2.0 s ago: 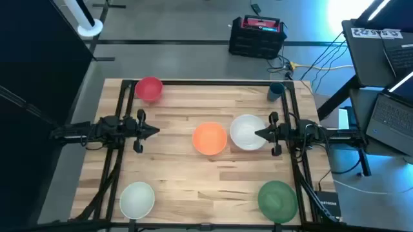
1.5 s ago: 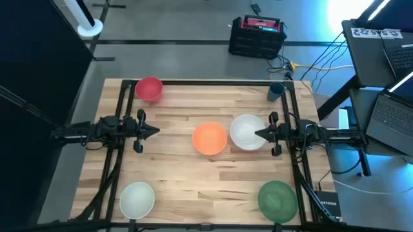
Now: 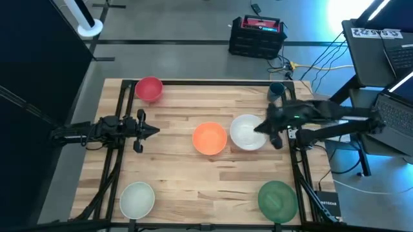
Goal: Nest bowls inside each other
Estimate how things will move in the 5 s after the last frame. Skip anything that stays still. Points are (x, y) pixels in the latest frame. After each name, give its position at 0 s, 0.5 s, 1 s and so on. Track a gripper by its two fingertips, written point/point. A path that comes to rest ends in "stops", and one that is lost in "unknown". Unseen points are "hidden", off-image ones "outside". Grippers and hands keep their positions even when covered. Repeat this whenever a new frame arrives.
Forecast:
green bowl: (277, 202) (277, 202) (277, 202) (277, 201) (278, 197) (278, 196) (278, 198) (266, 168) (252, 126) (251, 129) (249, 130)
robot's right gripper: (254, 132)/(254, 132) (267, 174)/(267, 174) (278, 184)/(278, 180) (279, 191)/(280, 184) (279, 191)/(279, 184) (281, 180)/(282, 174) (279, 183)/(281, 178) (257, 162)/(257, 162) (262, 113)/(262, 113) (261, 123)/(261, 123) (258, 126)/(261, 124)

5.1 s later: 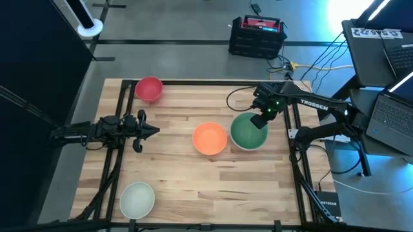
orange bowl: (210, 139) (210, 139) (210, 139) (210, 139) (210, 139) (210, 139) (210, 139) (210, 139) (210, 139) (231, 121) (241, 113)
robot's right gripper: (257, 126)/(261, 123) (254, 120)/(259, 116) (250, 120)/(254, 116) (248, 123)/(252, 119) (248, 127)/(252, 123) (247, 123)/(251, 119) (221, 113)/(224, 108) (216, 127)/(219, 122) (217, 129)/(217, 128) (231, 108)/(231, 108) (250, 105)/(250, 105)

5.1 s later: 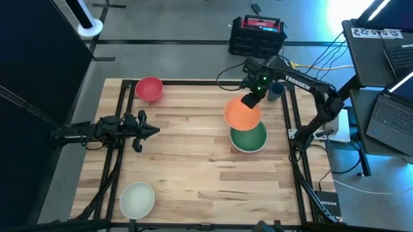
orange bowl: (242, 113) (246, 121) (251, 130) (249, 132) stops
red bowl: (149, 90) (149, 90) (149, 90) (149, 90) (149, 90) (149, 90) (149, 90) (149, 90) (149, 90) (149, 90) (165, 93)
robot's left gripper: (160, 130)/(160, 130) (160, 130)/(160, 130) (160, 130)/(160, 130) (160, 130)/(160, 130) (160, 130)/(160, 130) (157, 125)/(157, 125) (145, 104)/(148, 108) (152, 92)/(155, 98) (153, 94)/(156, 98) (155, 96)/(157, 100) (164, 98)/(164, 98)
robot's right gripper: (251, 105)/(251, 105) (254, 109)/(254, 109) (259, 121)/(259, 121) (256, 123)/(258, 122) (251, 119)/(256, 113) (239, 109)/(244, 104) (238, 107)/(242, 101) (238, 107)/(241, 100) (241, 110)/(244, 102) (242, 110)/(245, 102) (248, 106)/(253, 99)

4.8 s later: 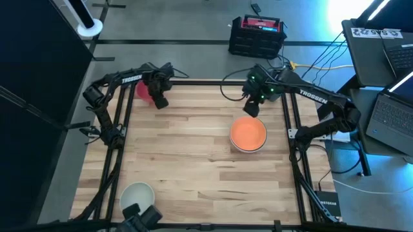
red bowl: (149, 90) (188, 98) (222, 105) (231, 114) (240, 123) (246, 131) stops
pale grey-green bowl: (137, 200) (137, 200) (137, 200) (137, 200) (137, 200) (137, 200) (137, 200) (137, 200) (137, 200) (137, 200) (156, 199)
robot's left gripper: (157, 99)/(157, 99) (186, 104)/(186, 104) (223, 121)/(223, 121) (239, 137)/(239, 137) (237, 139)/(237, 139) (237, 138)/(237, 140) (235, 136)/(233, 142) (181, 153)/(179, 159) (143, 190)/(140, 196) (147, 182)/(145, 188) (154, 184)/(154, 184)
robot's right gripper: (244, 109)/(248, 102) (254, 98)/(261, 93) (260, 94)/(267, 89) (262, 96)/(269, 91) (262, 96)/(269, 91) (262, 96)/(269, 90) (262, 95)/(269, 90) (257, 106)/(262, 100) (249, 112)/(252, 106) stops

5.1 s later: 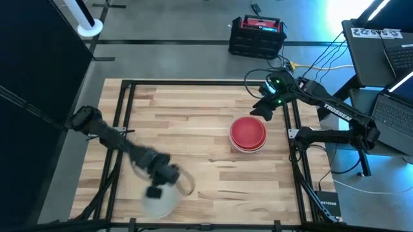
green bowl: (248, 133) (248, 133) (248, 133) (248, 133) (248, 133) (248, 133) (248, 133) (248, 133) (246, 134) (238, 134) (231, 134)
orange bowl: (248, 133) (248, 133) (248, 133) (248, 133) (248, 133) (248, 133) (248, 133) (248, 133) (247, 133) (239, 134) (231, 134)
red bowl: (247, 132) (247, 132) (247, 132) (247, 132) (247, 132) (247, 132) (247, 132) (247, 132) (246, 133) (239, 133) (232, 133)
pale grey-green bowl: (161, 199) (189, 177) (216, 154) (243, 132) (245, 132) (246, 132) (247, 132) (247, 132) (246, 133) (240, 132) (233, 131)
white bowl: (248, 135) (248, 135) (248, 135) (248, 135) (248, 135) (248, 135) (248, 135) (248, 135) (246, 135) (238, 135) (231, 135)
robot's left gripper: (164, 181)/(164, 181) (219, 110)/(219, 110) (240, 115)/(240, 115) (240, 118)/(240, 118) (241, 116)/(242, 121) (233, 109)/(233, 119) (183, 98)/(183, 110) (161, 83)/(161, 96) (156, 84)/(157, 97) stops
robot's right gripper: (250, 113)/(253, 108) (259, 108)/(263, 102) (261, 109)/(265, 103) (261, 109)/(266, 104) (261, 110)/(266, 105) (261, 111)/(265, 106) (253, 121)/(261, 116) (253, 123)/(262, 118) (253, 128)/(260, 123) (254, 129)/(254, 128) (240, 129)/(240, 129)

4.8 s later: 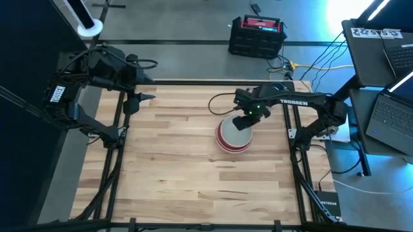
green bowl: (234, 135) (227, 134) (220, 133) stops
orange bowl: (234, 134) (227, 133) (220, 132) stops
red bowl: (234, 133) (227, 133) (221, 132) stops
pale grey-green bowl: (236, 131) (229, 131) (222, 130) (219, 131) stops
white bowl: (234, 135) (227, 134) (220, 134) stops
dark blue cup: (276, 92) (276, 92) (276, 92) (276, 92) (276, 92) (276, 92) (276, 92) (268, 100) (260, 110) (251, 120) (245, 128)
robot's right gripper: (245, 129)/(246, 129) (232, 125)/(232, 125) (230, 125)/(230, 124) (228, 125)/(232, 123) (242, 109)/(247, 105) (269, 94)/(275, 91) (270, 95)/(276, 91) (270, 98)/(273, 95) (264, 104)/(264, 104) (257, 124)/(257, 124) (251, 133)/(251, 133)

